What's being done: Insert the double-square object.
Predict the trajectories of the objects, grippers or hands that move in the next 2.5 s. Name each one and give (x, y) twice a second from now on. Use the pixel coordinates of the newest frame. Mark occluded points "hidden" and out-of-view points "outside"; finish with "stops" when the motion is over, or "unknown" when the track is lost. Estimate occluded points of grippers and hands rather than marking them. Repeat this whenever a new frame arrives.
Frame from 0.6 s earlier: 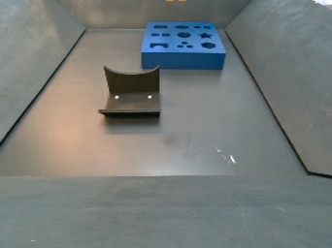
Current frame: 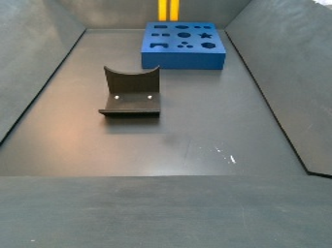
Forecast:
yellow double-square peg: (169, 9) (165, 11) (161, 13) (160, 15) stops

